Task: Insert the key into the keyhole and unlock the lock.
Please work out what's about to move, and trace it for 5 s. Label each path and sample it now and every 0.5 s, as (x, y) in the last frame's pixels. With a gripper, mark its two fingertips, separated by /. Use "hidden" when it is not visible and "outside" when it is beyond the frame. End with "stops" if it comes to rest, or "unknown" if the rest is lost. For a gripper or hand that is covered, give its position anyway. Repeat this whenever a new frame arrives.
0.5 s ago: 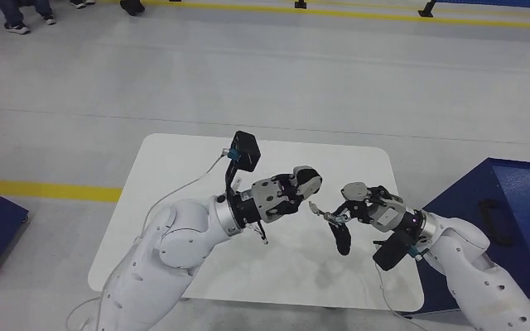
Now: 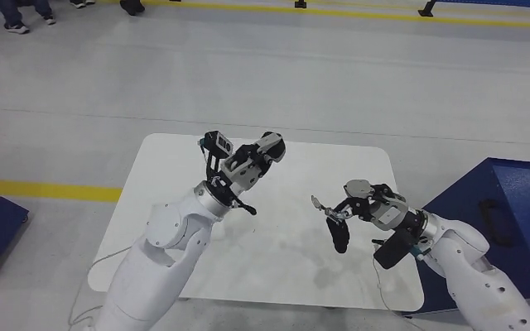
black sleeved chain lock: (340, 225) (343, 226) (347, 228) (350, 227) (354, 224) (354, 220) (351, 214) (349, 214) (348, 222) (347, 226) (348, 227)
small metal key: (318, 204) (318, 209) (319, 214) (323, 218) (332, 221) (333, 216) (331, 197) (328, 193) (325, 200) (323, 205) (322, 207)
robot's left gripper: (281, 134)/(281, 134) (314, 179)/(314, 179) (321, 181)/(321, 181) (332, 200)/(332, 199) (341, 199)/(341, 198) (338, 190)/(338, 189) (324, 184)/(315, 163) (314, 206)/(317, 165) (310, 208)/(321, 174) (290, 211)/(323, 187) (314, 204)/(329, 195)
robot's right gripper: (343, 186)/(344, 185) (346, 187)/(347, 186) (345, 187)/(346, 186) (344, 187)/(345, 187) (347, 181)/(347, 180) (349, 179)/(350, 178) (354, 172)/(355, 171) (350, 178)/(350, 177) (348, 182)/(348, 181) (345, 188)/(345, 187) (342, 190)/(343, 190)

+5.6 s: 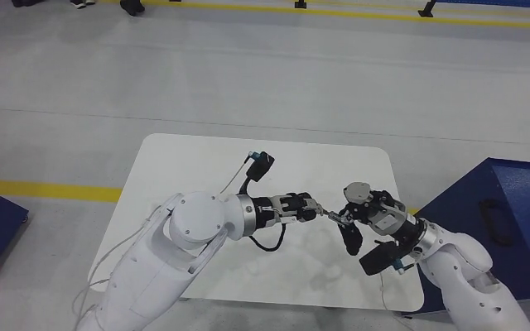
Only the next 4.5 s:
black sleeved chain lock: (349, 228) (349, 239) (349, 240) (347, 243) (337, 243) (342, 249) (331, 259) (334, 259) (325, 265) (321, 263)
small metal key: (320, 210) (321, 221) (324, 227) (332, 232) (338, 238) (332, 242) (299, 270) (285, 285) stops
robot's left gripper: (318, 203)/(318, 202) (319, 214)/(320, 214) (323, 220)/(324, 220) (332, 224)/(333, 224) (341, 235)/(341, 235) (338, 236)/(338, 237) (312, 201)/(332, 220) (297, 189)/(320, 206) (296, 193)/(318, 211) (285, 192)/(301, 213)
robot's right gripper: (343, 189)/(344, 188) (341, 195)/(341, 194) (336, 200)/(337, 199) (336, 202)/(337, 201) (325, 209)/(325, 208) (324, 208)/(324, 207) (335, 197)/(335, 196) (326, 198)/(326, 197) (306, 254)/(304, 239) (316, 231)/(319, 179)

